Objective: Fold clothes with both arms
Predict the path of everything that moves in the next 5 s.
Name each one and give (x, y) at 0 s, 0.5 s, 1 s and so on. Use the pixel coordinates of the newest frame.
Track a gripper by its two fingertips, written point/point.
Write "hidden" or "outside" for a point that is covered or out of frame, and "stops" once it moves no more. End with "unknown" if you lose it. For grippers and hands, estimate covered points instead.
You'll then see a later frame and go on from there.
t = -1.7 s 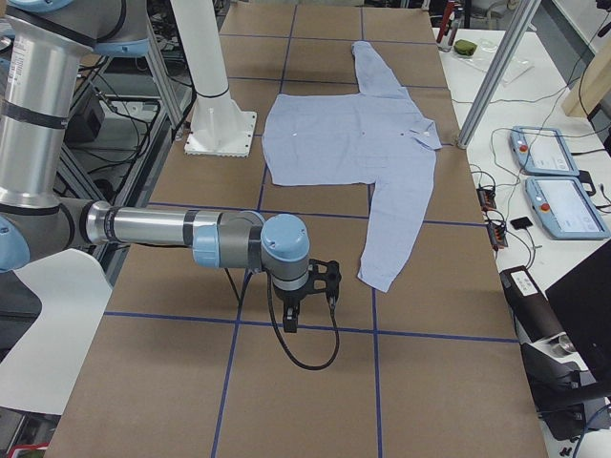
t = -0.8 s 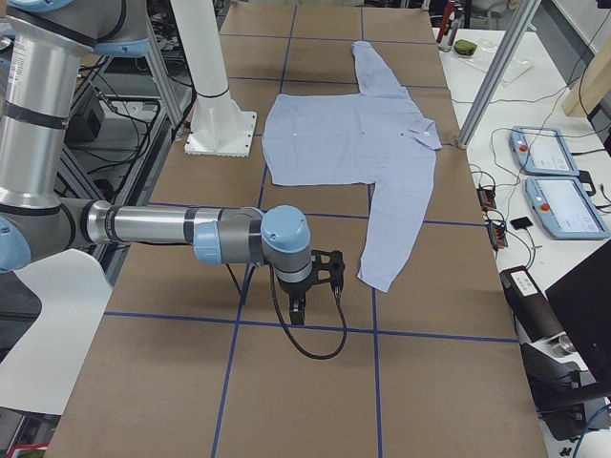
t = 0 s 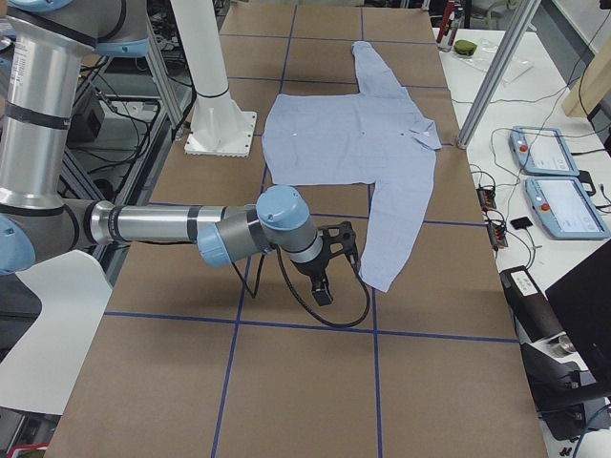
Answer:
light blue long-sleeved shirt: (360, 153) (360, 153) (360, 153) (360, 153) (360, 153) (360, 153) (360, 151) (359, 149) (358, 146) (356, 141) (355, 136)
robot's right gripper: (324, 266)/(329, 299) (337, 243)/(337, 275) (359, 243)/(358, 272) (365, 250)/(362, 274) (366, 258)/(363, 278) (368, 262)/(365, 280) (369, 266)/(368, 270) (373, 244)/(373, 244) (391, 203)/(391, 204) (399, 151)/(399, 152) (395, 122)/(394, 122)

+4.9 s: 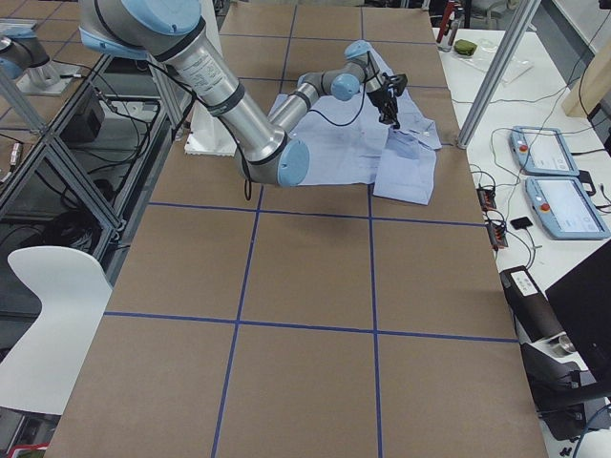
robot's left gripper: outside outside outside outside outside outside outside (367, 13)/(361, 21) (359, 31)/(356, 37) (356, 36)/(353, 41) (357, 42)/(354, 48)
robot's right gripper: (398, 128)/(397, 129) (382, 108)/(382, 108) (375, 95)/(375, 96) (371, 90)/(369, 97) (382, 102)/(376, 114) (396, 121)/(393, 136) (388, 153)/(392, 173) (376, 197)/(381, 223) (371, 205)/(376, 233) stops

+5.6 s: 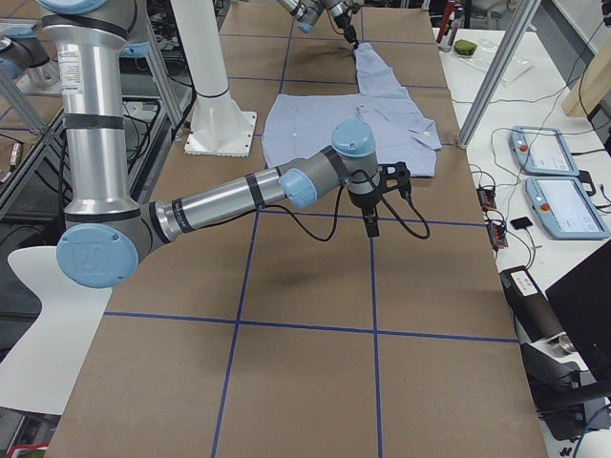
robot's left gripper: (357, 46)/(356, 49) (352, 48)/(352, 48) (360, 47)/(360, 47) (378, 51)/(378, 51) (379, 86)/(379, 86) (370, 108)/(370, 108) (361, 123)/(361, 123) (355, 134)/(355, 134) (353, 133)/(352, 138) (346, 108)/(340, 117) (336, 87)/(328, 95)
robot's right gripper: (370, 206)/(375, 234) (369, 206)/(374, 234) (369, 207)/(373, 235) (367, 209)/(371, 237) (365, 211)/(369, 240) (365, 213)/(368, 242) (365, 214)/(368, 242) (364, 214)/(368, 243) (364, 214)/(367, 243) (362, 195)/(363, 223) (339, 155)/(335, 180)

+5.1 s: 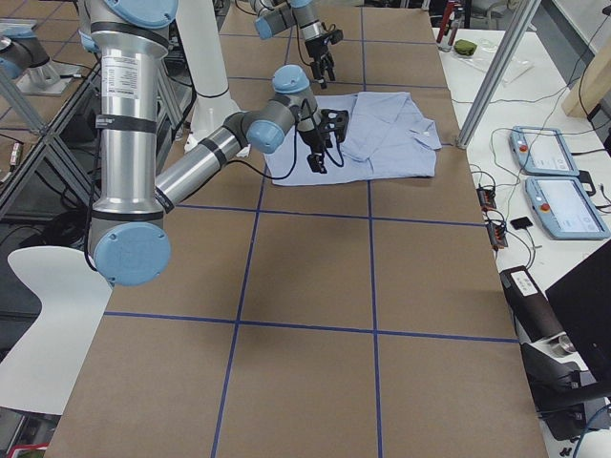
robot's left gripper: (333, 81)/(325, 89) (320, 63)/(314, 71) (295, 76)/(293, 85) (280, 87)/(281, 94) (278, 91)/(278, 96) (279, 92)/(279, 97) (280, 94)/(280, 96) stops
robot's right gripper: (330, 149)/(324, 173) (295, 149)/(286, 170) stops

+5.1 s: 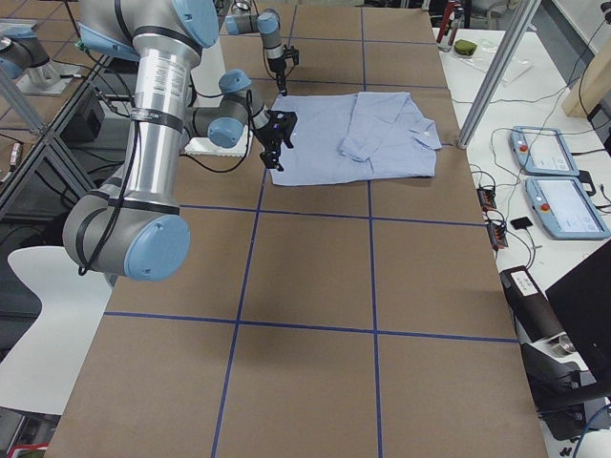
robot's right gripper: (291, 149)/(282, 170) (292, 150)/(283, 171) (292, 151)/(284, 172) (292, 151)/(284, 171) (292, 151)/(284, 171) (292, 151)/(284, 172) (294, 154)/(286, 176) (290, 171)/(282, 191) (282, 175)/(277, 187) (280, 174)/(276, 184) (278, 178)/(275, 186)

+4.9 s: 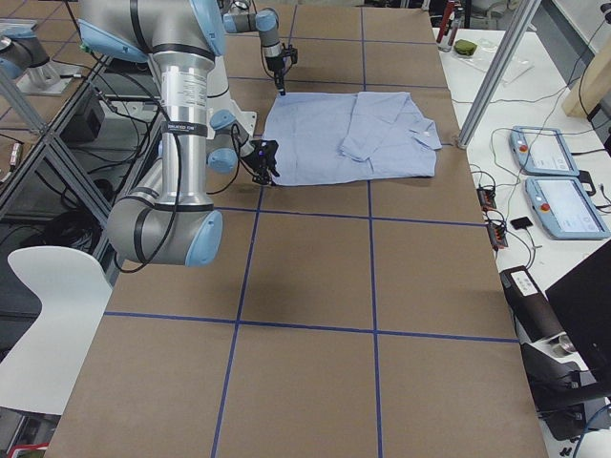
light blue long-sleeved shirt: (348, 137) (348, 137) (348, 137) (348, 137) (348, 137) (348, 137) (345, 135) (337, 128) (329, 122) (333, 125) (343, 133)
robot's left gripper: (283, 95)/(283, 95) (283, 95)/(283, 95) (283, 95)/(283, 95) (283, 95)/(283, 95) (283, 95)/(283, 95) (282, 96)/(282, 96) (283, 93)/(283, 94) (286, 66)/(286, 66) (284, 29)/(284, 29) (323, 51)/(323, 51) (354, 60)/(354, 60)
robot's right gripper: (278, 177)/(275, 186) (278, 177)/(274, 186) (277, 178)/(274, 187) (279, 179)/(276, 187) (283, 174)/(281, 181) (285, 177)/(284, 178) (285, 171)/(285, 172) (277, 136)/(277, 137) (269, 113)/(269, 113) (303, 120)/(303, 120) (340, 133)/(340, 134)

